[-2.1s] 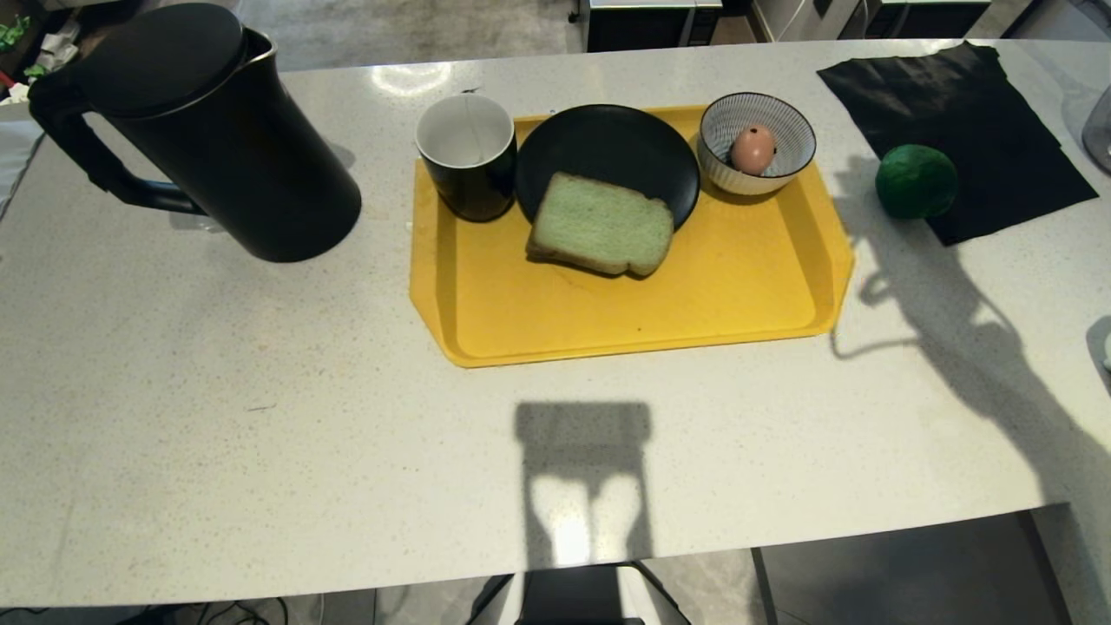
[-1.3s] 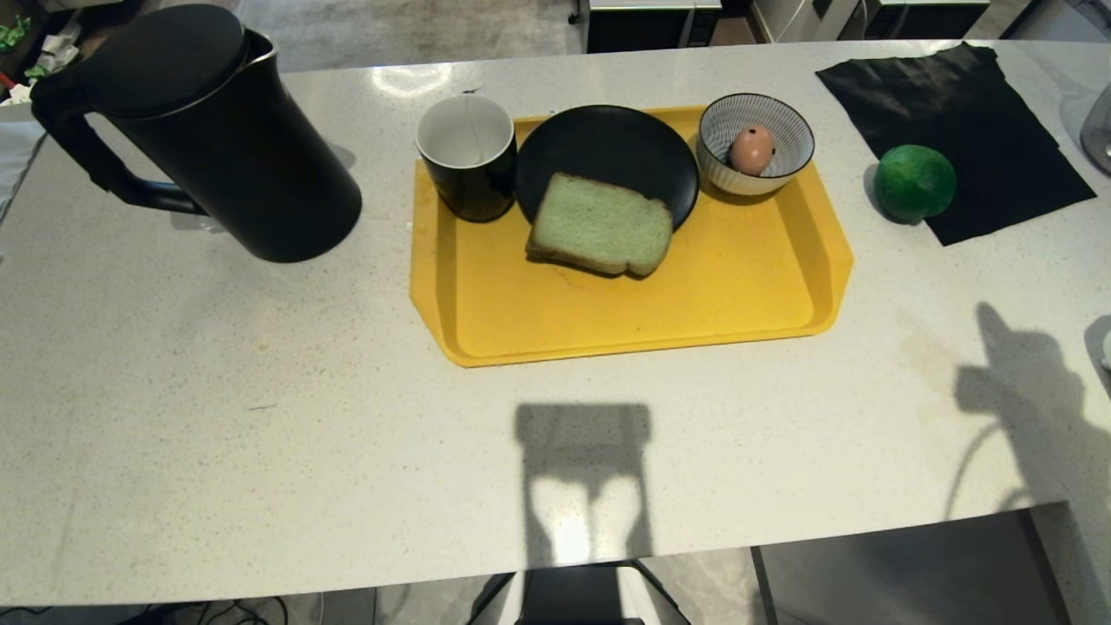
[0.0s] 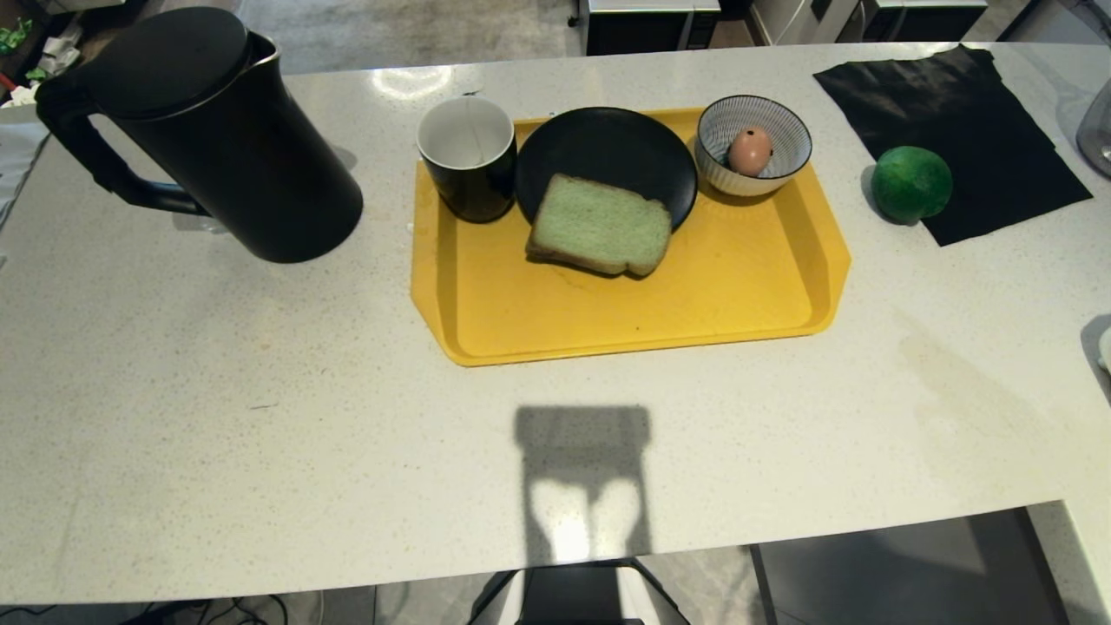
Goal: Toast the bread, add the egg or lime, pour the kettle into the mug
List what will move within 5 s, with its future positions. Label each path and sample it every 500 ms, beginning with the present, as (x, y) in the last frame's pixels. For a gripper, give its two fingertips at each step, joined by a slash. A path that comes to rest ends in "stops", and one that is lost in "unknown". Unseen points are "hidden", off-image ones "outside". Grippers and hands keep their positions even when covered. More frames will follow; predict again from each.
black kettle: (222, 135) (222, 135) (222, 135) (222, 135) (222, 135) (222, 135) (222, 135) (222, 135) (226, 138) (251, 140) (278, 139)

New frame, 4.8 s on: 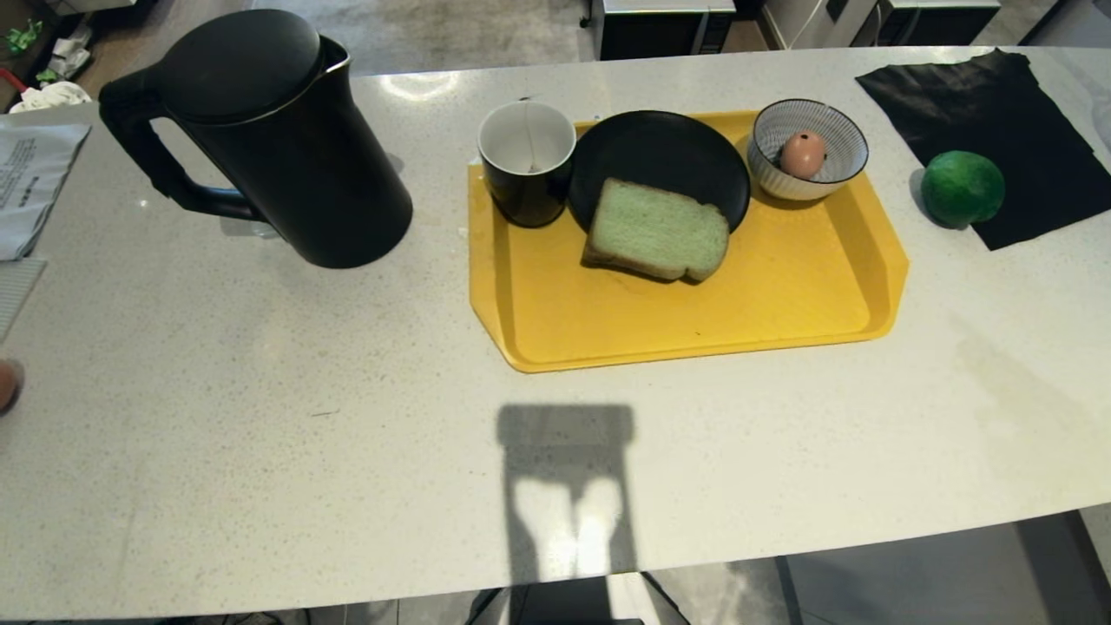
robot's left gripper: outside outside outside outside outside outside (4, 304)/(7, 305) outside outside (21, 263)/(23, 263) (57, 261)/(64, 261)

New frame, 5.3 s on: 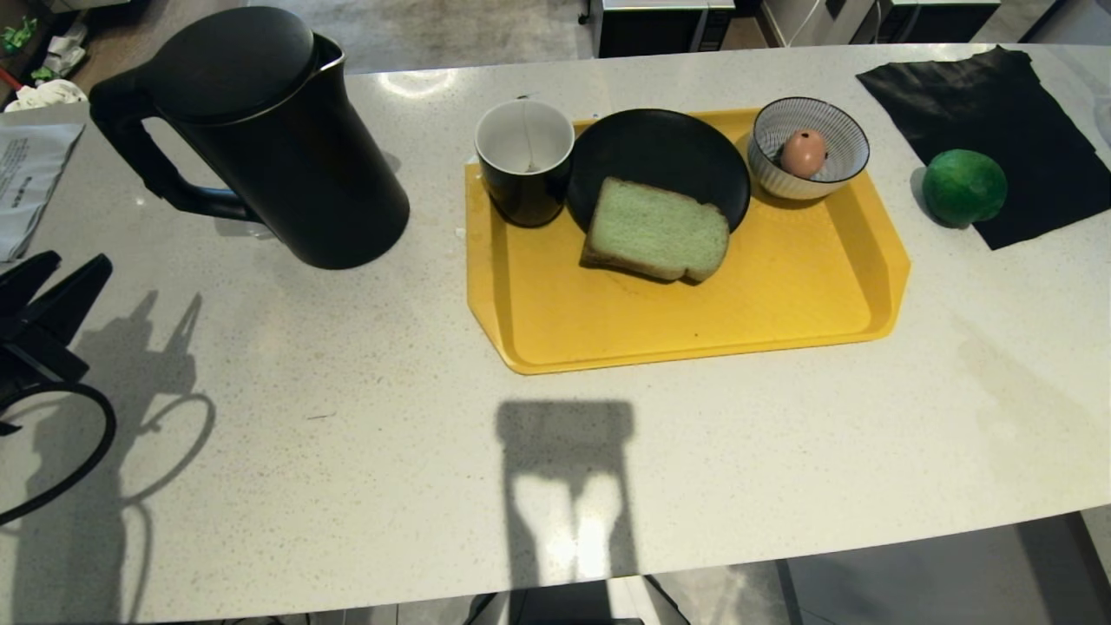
black kettle: (273, 137) (273, 137) (273, 137) (273, 137) (273, 137) (278, 135) (295, 132) stops
robot's left gripper: (57, 265)/(104, 269) (49, 223)/(137, 232) (62, 192)/(160, 203) (101, 178)/(199, 185) (125, 170)/(223, 180) (141, 149)/(238, 158) (156, 144)/(251, 153) (147, 131)/(246, 141) (150, 125)/(248, 135) (154, 123)/(251, 133) (184, 126)/(232, 131)

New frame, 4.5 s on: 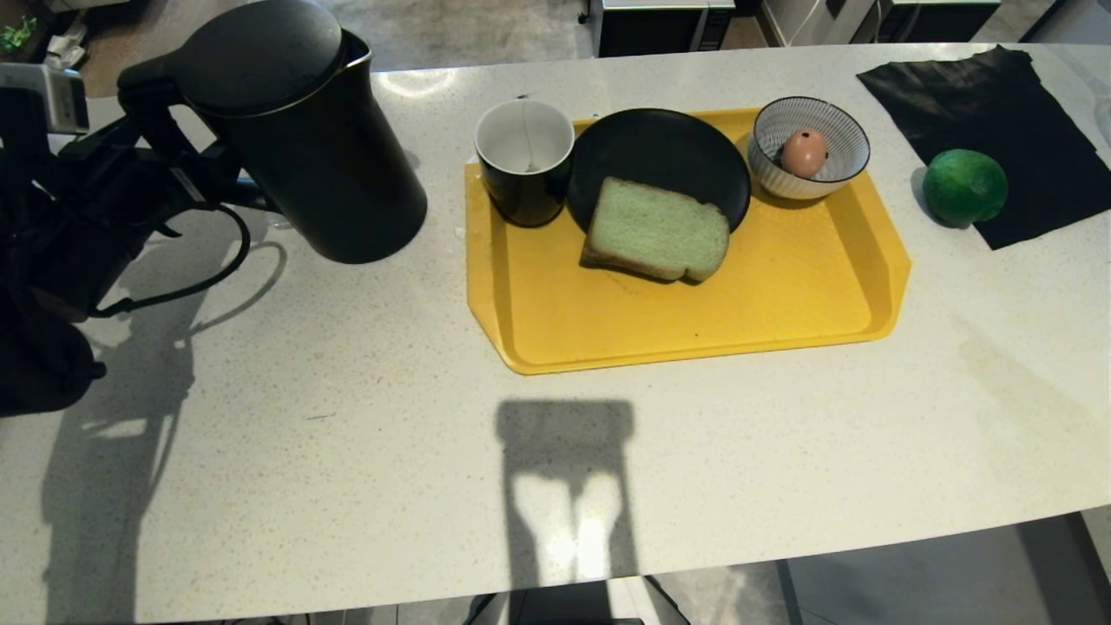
black kettle: (297, 128) (290, 127) (284, 125) (276, 125) (251, 115) (209, 55) (188, 45) (167, 35) (149, 26) (160, 38) (161, 31)
robot's left gripper: (154, 123)/(251, 133) (182, 126)/(233, 131) (191, 123)/(221, 126) (175, 103)/(204, 106) (123, 48)/(157, 51) outside outside outside outside outside outside

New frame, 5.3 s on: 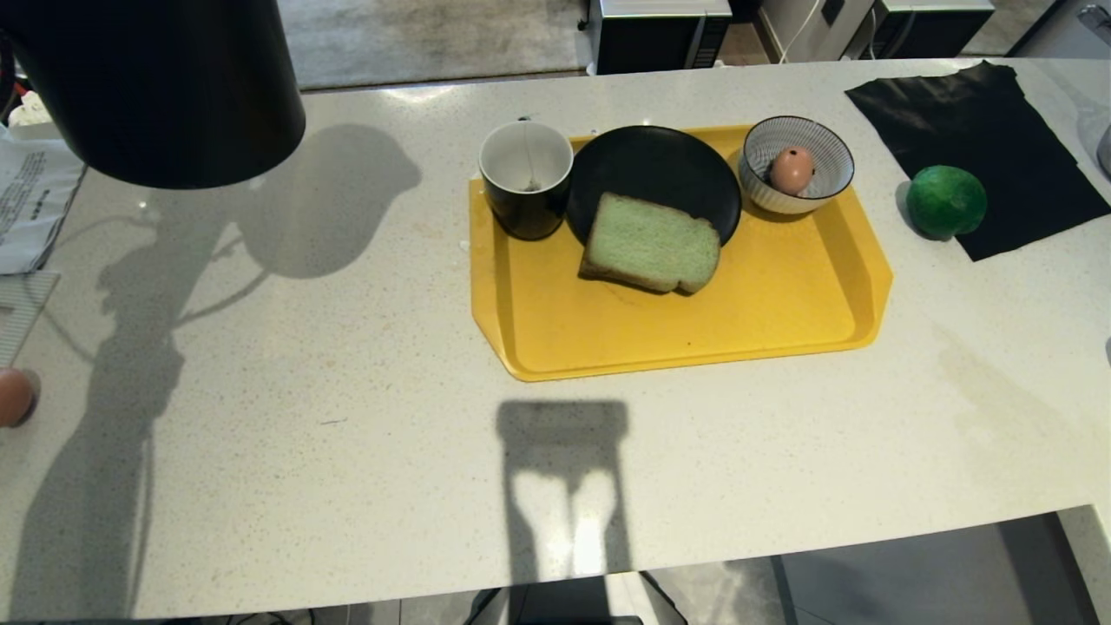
black kettle: (153, 14) (130, 54) (116, 49) (120, 17) (164, 24) (208, 31) (237, 24) (248, 10) (251, 3) (241, 1) (222, 0)

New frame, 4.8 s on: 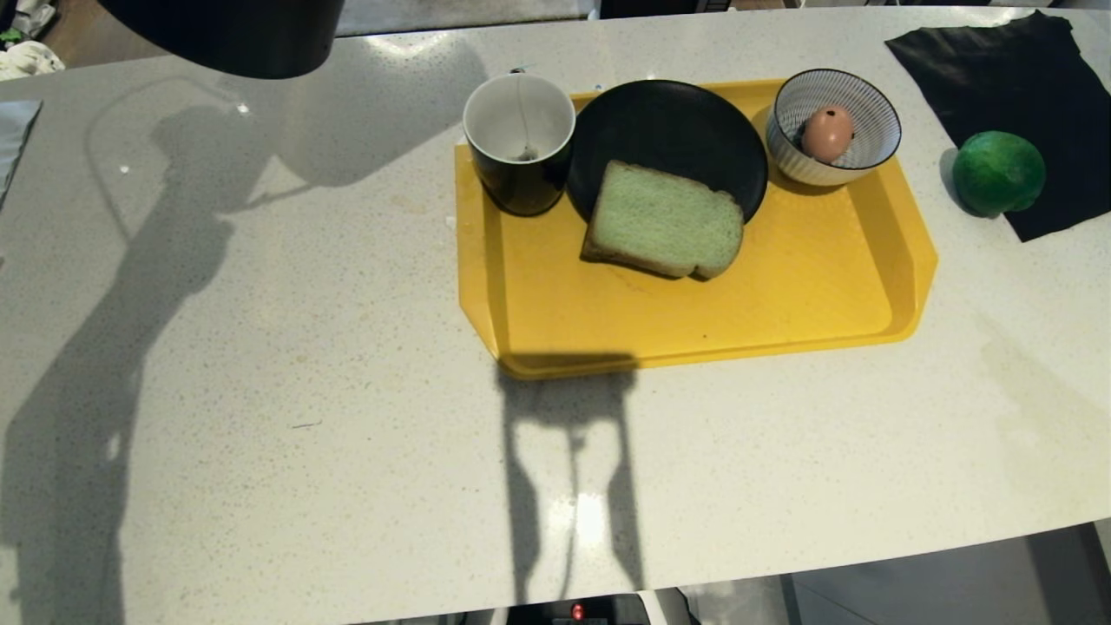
black kettle: (231, 0) (209, 1) (197, 3) (198, 7) stops

